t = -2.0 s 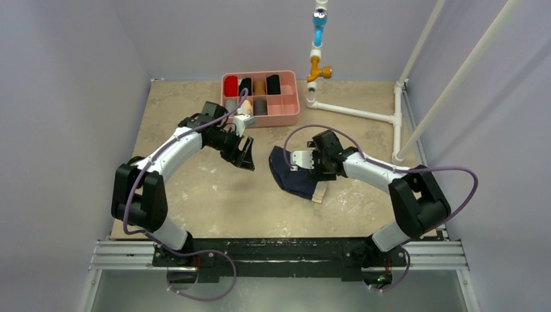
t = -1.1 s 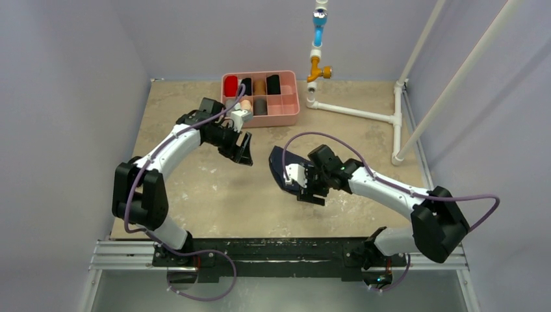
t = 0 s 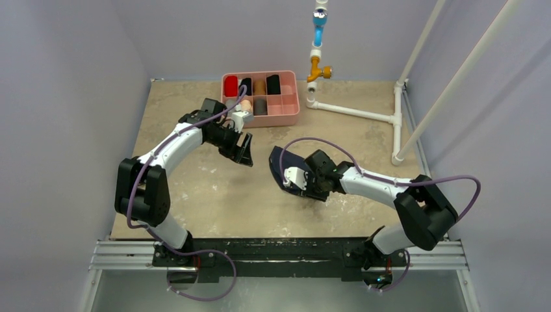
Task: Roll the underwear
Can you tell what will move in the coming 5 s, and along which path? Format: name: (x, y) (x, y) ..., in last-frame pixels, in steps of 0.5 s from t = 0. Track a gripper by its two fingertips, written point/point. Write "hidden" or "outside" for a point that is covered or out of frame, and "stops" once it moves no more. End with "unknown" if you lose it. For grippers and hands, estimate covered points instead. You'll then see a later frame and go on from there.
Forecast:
robot's left gripper: (241, 157)/(252, 164) (239, 159)/(249, 167) (252, 162)/(257, 174) (279, 175)/(279, 196) (295, 173)/(294, 195) (300, 183)/(299, 192) (300, 190)/(300, 194) (298, 178)/(298, 198) (306, 176)/(305, 200) (306, 179)/(306, 193) (306, 187)/(306, 188)

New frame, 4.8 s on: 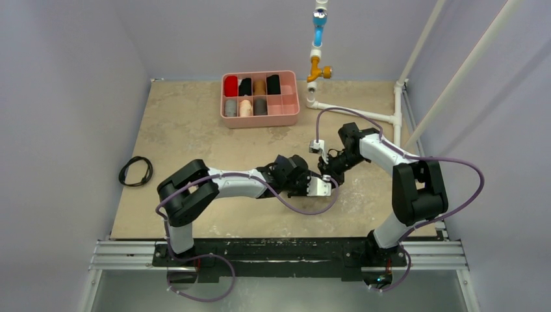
navy underwear with beige waistband: (306, 179) (305, 181) (300, 183) (298, 183) (301, 182) (304, 181) (301, 182) (285, 173) (276, 175) stops
robot's left gripper: (306, 186)/(306, 189) (303, 191)/(303, 192) (300, 194)/(300, 195) (301, 192)/(301, 193) (306, 191)/(306, 192) (313, 188)/(313, 189) (305, 190)/(305, 191) (291, 178)/(292, 178) (283, 182)/(284, 182) stops
robot's right gripper: (319, 190)/(320, 188) (319, 193)/(321, 182) (320, 187)/(323, 172) (318, 185)/(322, 171) (322, 183)/(325, 168) (330, 179)/(334, 163) (337, 181)/(344, 167) (338, 178)/(345, 164) (319, 182)/(322, 166) (306, 188)/(307, 170) (303, 193)/(303, 175)

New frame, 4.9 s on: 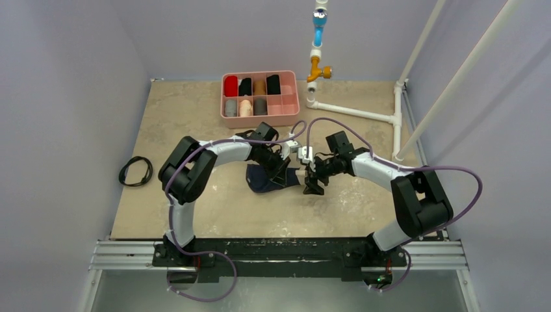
robot's left gripper: (286, 184)/(286, 185) (287, 184)/(287, 185) (286, 185)/(287, 186) (283, 185)/(284, 185) (282, 181)/(283, 183) (279, 181)/(283, 184) (276, 184)/(281, 189) (276, 187)/(277, 187) (276, 180)/(277, 180) stops
robot's right gripper: (303, 192)/(303, 174) (299, 190)/(299, 173) (297, 186)/(297, 177) (295, 183)/(295, 181) (298, 183)/(298, 181) (299, 185)/(299, 184) (301, 185)/(301, 184) stops

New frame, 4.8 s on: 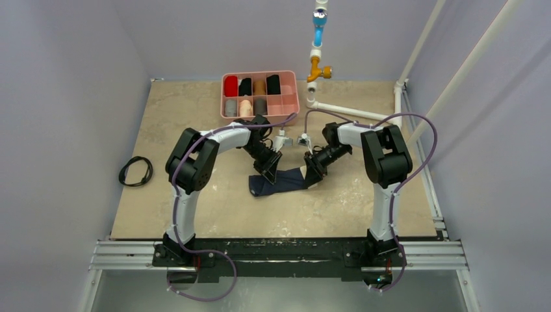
robot's left gripper: (274, 183)/(275, 183) (274, 182)/(278, 184) (270, 174)/(279, 179) (269, 172)/(277, 179) (280, 171)/(286, 177) (284, 175)/(291, 178) stops
robot's right gripper: (305, 187)/(305, 185) (305, 185)/(305, 184) (305, 185)/(305, 184) (305, 185)/(305, 184) (304, 185)/(305, 184) (304, 185)/(305, 184) (305, 184)/(306, 183) (310, 179)/(312, 179) (310, 176)/(313, 175) (308, 171)/(312, 168) (310, 166)/(316, 162)

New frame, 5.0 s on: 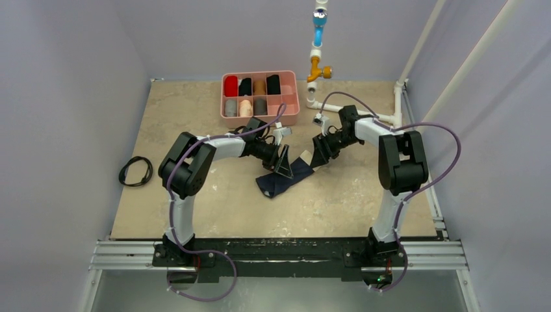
navy underwear with beige waistband: (288, 175) (288, 175) (288, 175) (288, 175) (288, 176) (289, 178) (290, 177) (288, 175) (275, 172) (269, 171) (269, 170)
robot's left gripper: (285, 174)/(292, 176) (285, 174)/(292, 176) (285, 174)/(292, 176) (285, 174)/(292, 176) (284, 174)/(292, 177) (277, 169)/(285, 177) (281, 187)/(287, 192) (273, 184)/(282, 190) (250, 171)/(258, 181) (251, 153)/(260, 167) (285, 161)/(293, 177)
robot's right gripper: (310, 166)/(316, 162) (312, 155)/(318, 149) (304, 164)/(308, 160) (302, 166)/(306, 164) (303, 168)/(306, 166) (301, 173)/(305, 171) (301, 172)/(307, 169) (308, 173)/(312, 166) (314, 170)/(320, 159) (319, 162)/(334, 145) (326, 153)/(346, 139)

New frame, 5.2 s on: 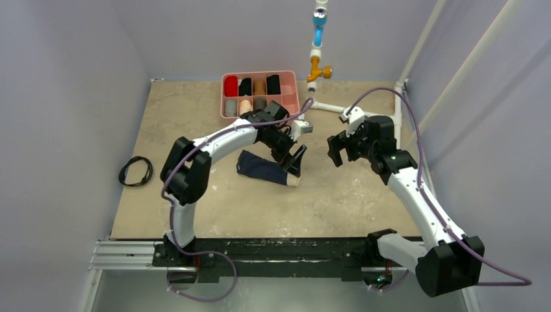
navy underwear with beige waistband: (269, 170) (273, 170) (266, 174) (264, 174) (264, 173) (264, 172) (264, 172) (269, 172) (280, 173) (283, 172) (286, 172)
robot's left gripper: (290, 163)/(300, 175) (294, 173)/(305, 182) (281, 183)/(285, 198) (274, 180)/(276, 199) (241, 149)/(256, 164) (213, 148)/(232, 156) (196, 149)/(215, 151) (197, 149)/(216, 150) stops
robot's right gripper: (329, 152)/(351, 138) (336, 146)/(360, 134) (336, 148)/(360, 136) (336, 148)/(360, 137) (320, 167)/(336, 148) (280, 164)/(288, 143) (250, 170)/(255, 155) (250, 170)/(259, 158) (281, 163)/(295, 151) (279, 177)/(287, 155) (286, 211)/(286, 188)

